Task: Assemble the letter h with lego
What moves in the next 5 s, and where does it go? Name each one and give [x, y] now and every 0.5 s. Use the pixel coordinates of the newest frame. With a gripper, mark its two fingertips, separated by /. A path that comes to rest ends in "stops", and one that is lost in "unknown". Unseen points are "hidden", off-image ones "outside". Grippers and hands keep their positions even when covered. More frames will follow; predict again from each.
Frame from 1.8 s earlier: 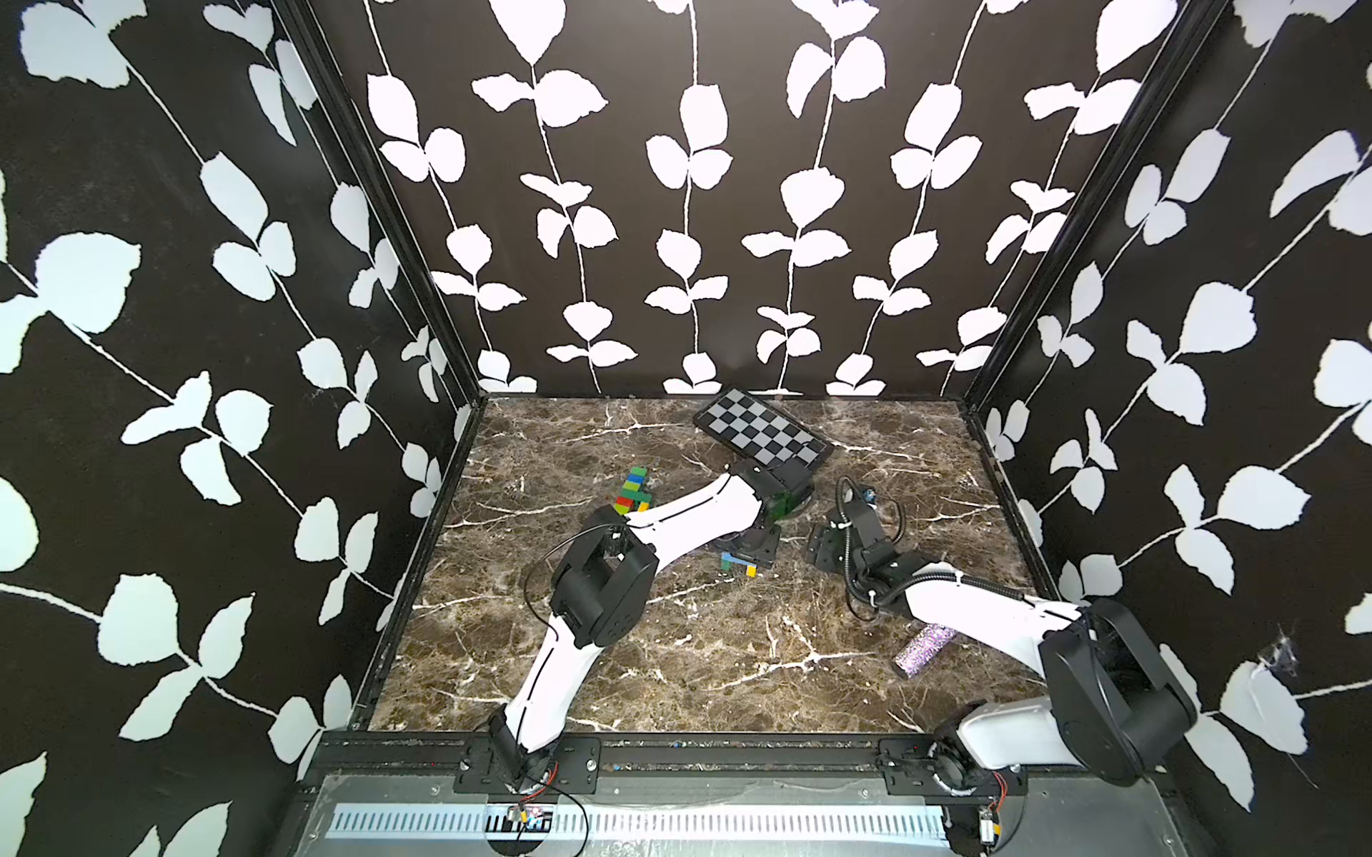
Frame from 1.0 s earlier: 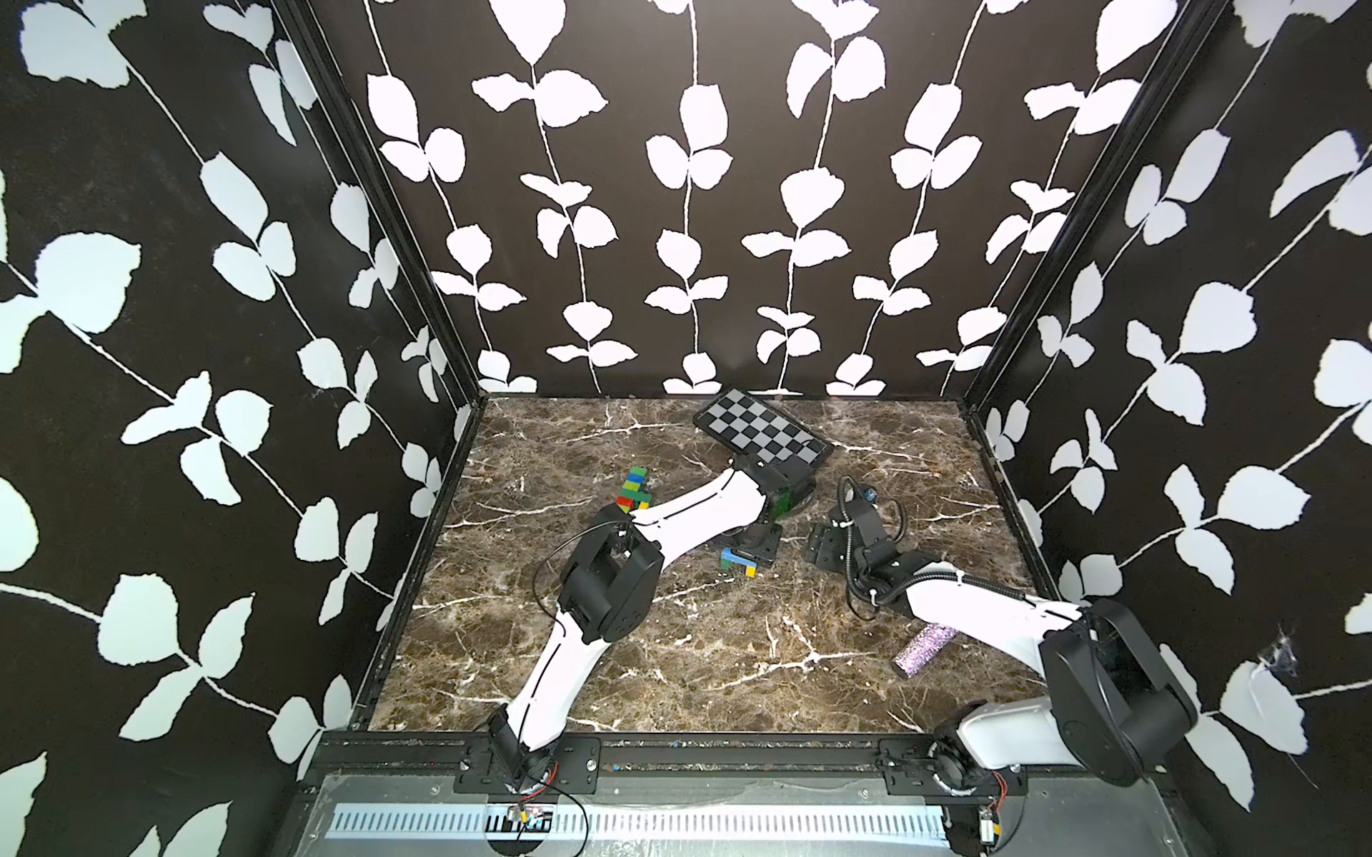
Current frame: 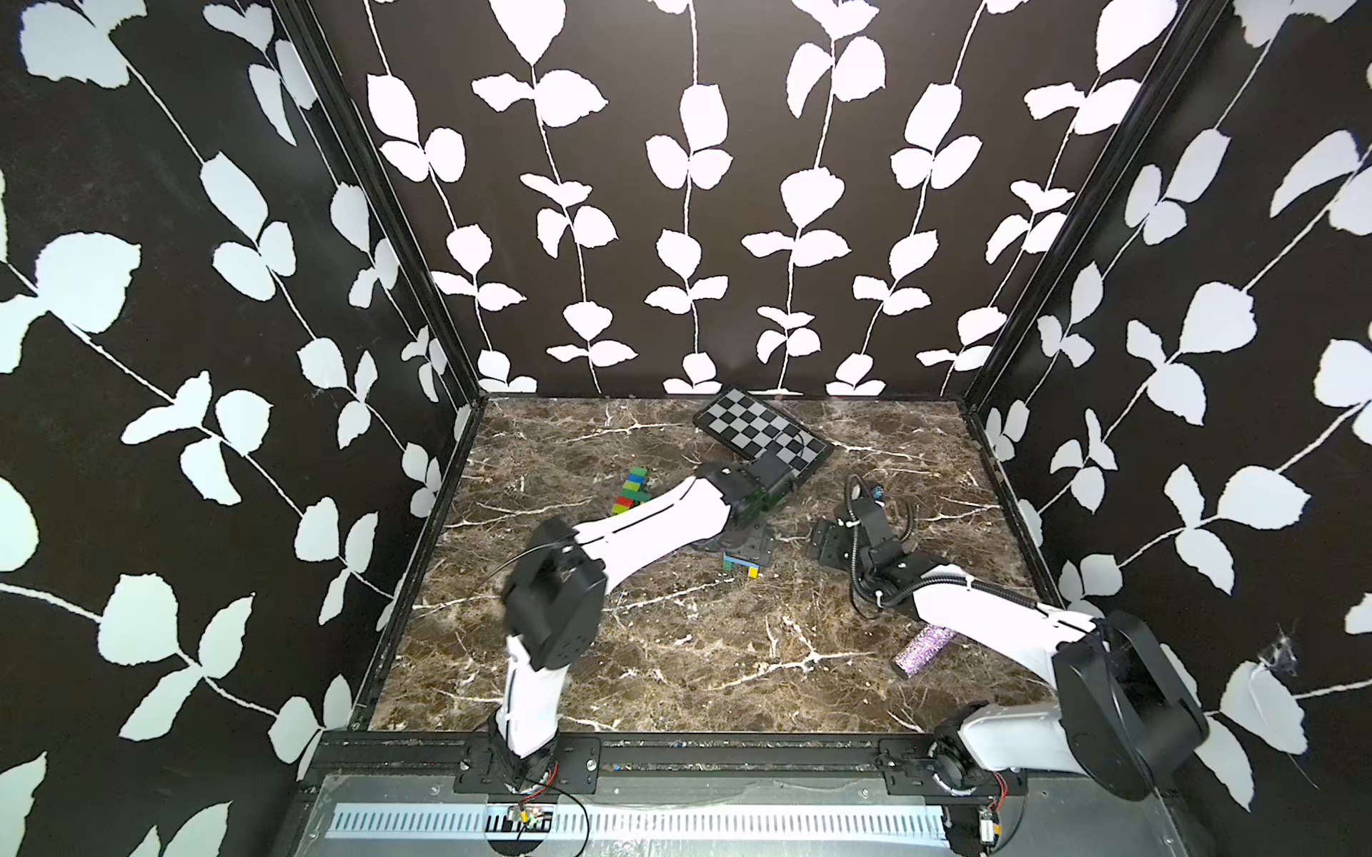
light teal lego brick: hidden [564, 600] hidden hidden hidden hidden hidden [714, 621] [714, 620] [714, 619] hidden
left gripper: [744, 544]/[737, 561] [666, 552]/[658, 575] [599, 579]/[587, 608] [587, 584]/[574, 612] [586, 586]/[571, 609] [611, 589]/[597, 609] [653, 593]/[642, 611] [695, 596]/[687, 612] [699, 582]/[694, 603] [648, 578]/[642, 603] [603, 583]/[597, 609]
right gripper: [815, 529]/[808, 553] [814, 529]/[807, 553] [812, 529]/[805, 553] [810, 530]/[804, 553] [810, 531]/[804, 554] [810, 531]/[804, 555] [810, 531]/[804, 555] [810, 531]/[804, 555] [805, 530]/[801, 555] [735, 565]/[750, 589] [699, 617]/[723, 636]

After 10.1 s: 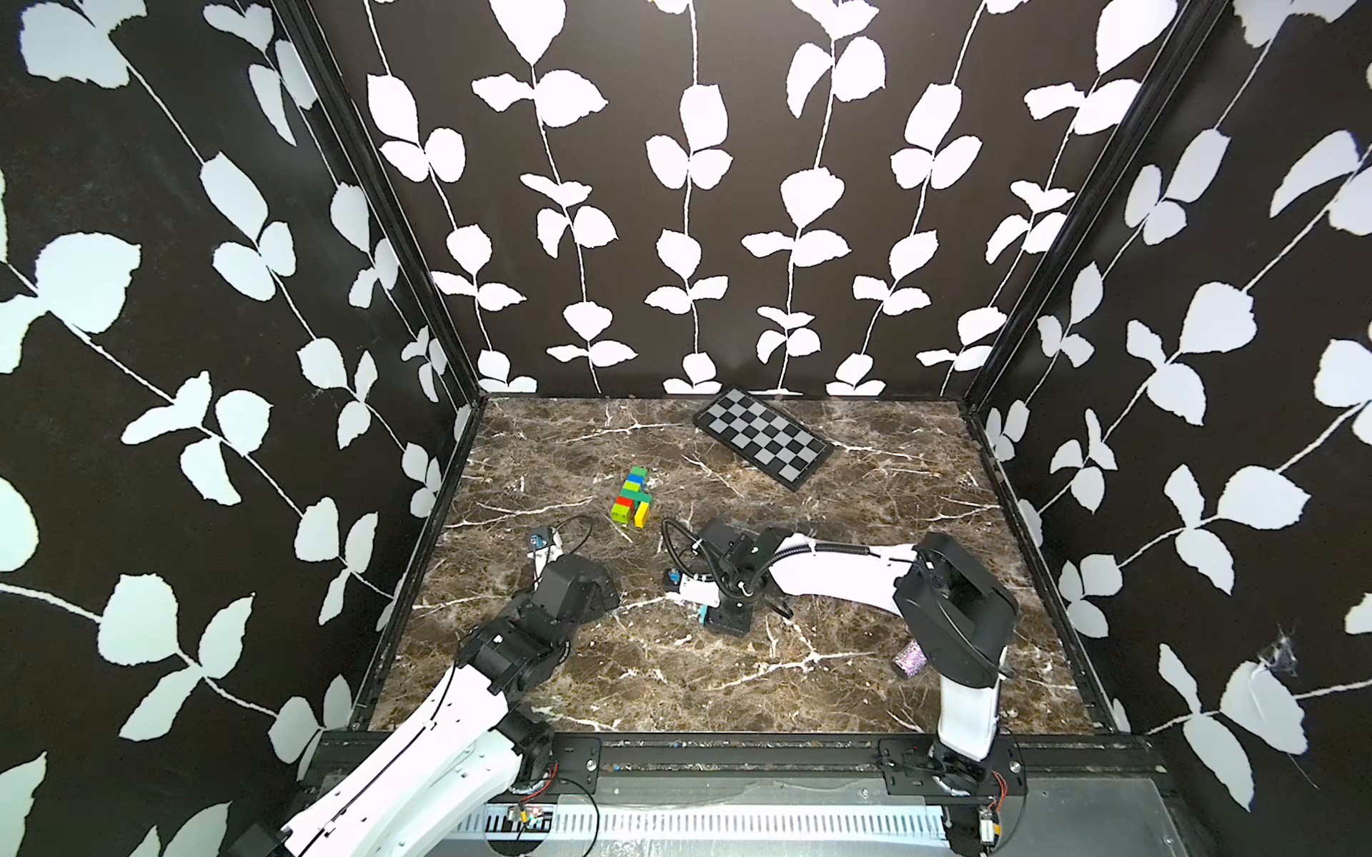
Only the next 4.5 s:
light teal lego brick: [703, 613] [701, 610] [704, 602] [709, 578] [705, 577] [700, 575] [697, 574] hidden [751, 548] [754, 548]
left gripper: [609, 587]/[602, 613] [620, 587]/[614, 614] [658, 590]/[655, 618] [709, 595]/[703, 617] [706, 573]/[703, 595] [705, 566]/[701, 586] [719, 560]/[711, 581] [757, 545]/[746, 567] stops
right gripper: [705, 604]/[705, 626] [704, 601]/[703, 623] [707, 592]/[704, 614] [713, 570]/[709, 591] [711, 568]/[706, 590] [714, 572]/[710, 594] [748, 564]/[743, 588] [820, 530]/[814, 555] [809, 531]/[803, 557] [801, 531]/[797, 557]

